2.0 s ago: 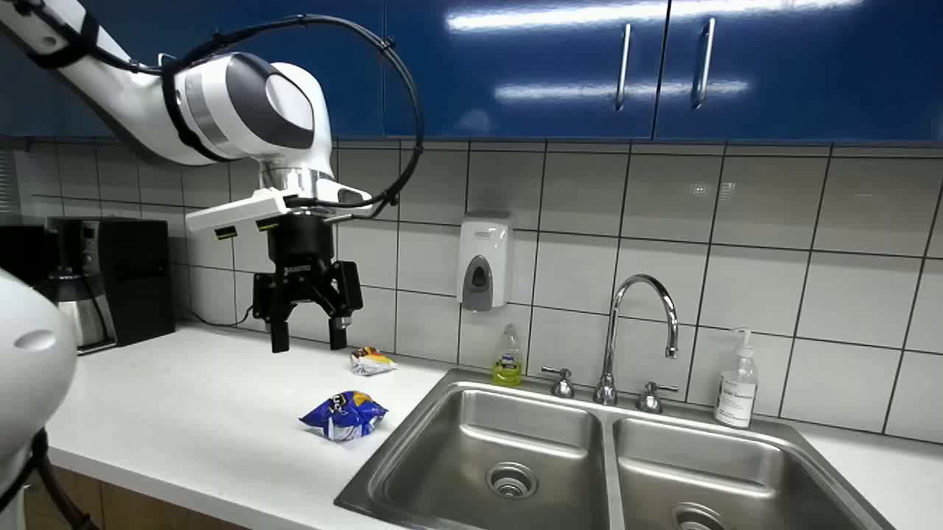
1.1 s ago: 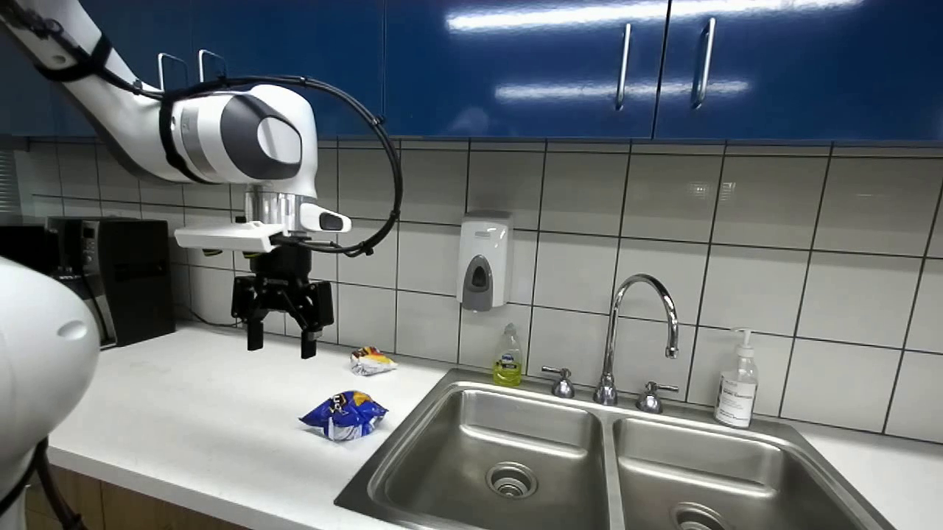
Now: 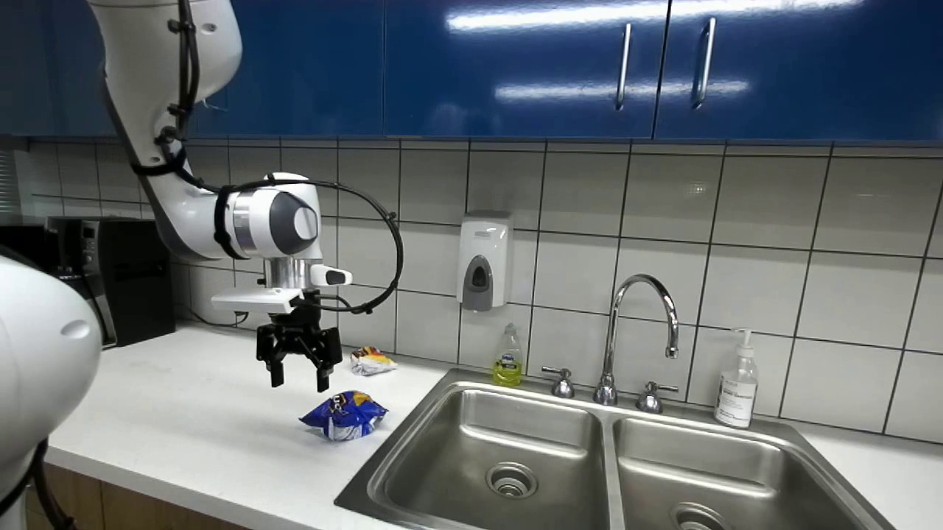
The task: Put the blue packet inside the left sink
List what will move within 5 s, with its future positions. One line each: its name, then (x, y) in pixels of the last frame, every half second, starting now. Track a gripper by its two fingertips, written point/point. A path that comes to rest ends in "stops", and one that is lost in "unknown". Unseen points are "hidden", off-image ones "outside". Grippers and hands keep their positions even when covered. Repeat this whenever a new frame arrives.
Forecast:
blue chip packet: (345, 417) (345, 417) (345, 417) (345, 417) (345, 417) (348, 420) (349, 420) (350, 416) (351, 396) (366, 388) (412, 400)
gripper: (323, 390)/(278, 386) (339, 392)/(300, 388) (353, 400)/(318, 393) (356, 403)/(323, 396) (359, 408)/(329, 400) (352, 411)/(340, 408) (346, 409)/(346, 409) (347, 406)/(347, 406) (347, 386)/(347, 385) (356, 372)/(355, 372) (408, 388)/(408, 388)

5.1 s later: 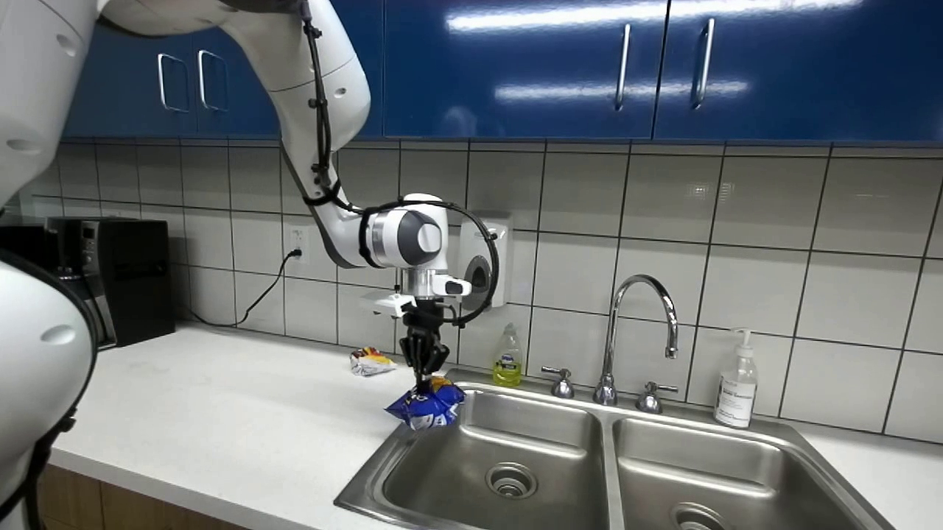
blue chip packet: (427, 405) (469, 430) (498, 477) (505, 503) (507, 510) stops
gripper: (423, 393)/(422, 392) (464, 416)/(464, 416) (493, 463)/(492, 463) (501, 493)/(501, 493) (503, 508)/(503, 508) (511, 510)/(498, 500) (517, 478)/(488, 460) (506, 453)/(469, 441) (488, 441)/(445, 433) (457, 443)/(407, 437) (429, 441)/(374, 439)

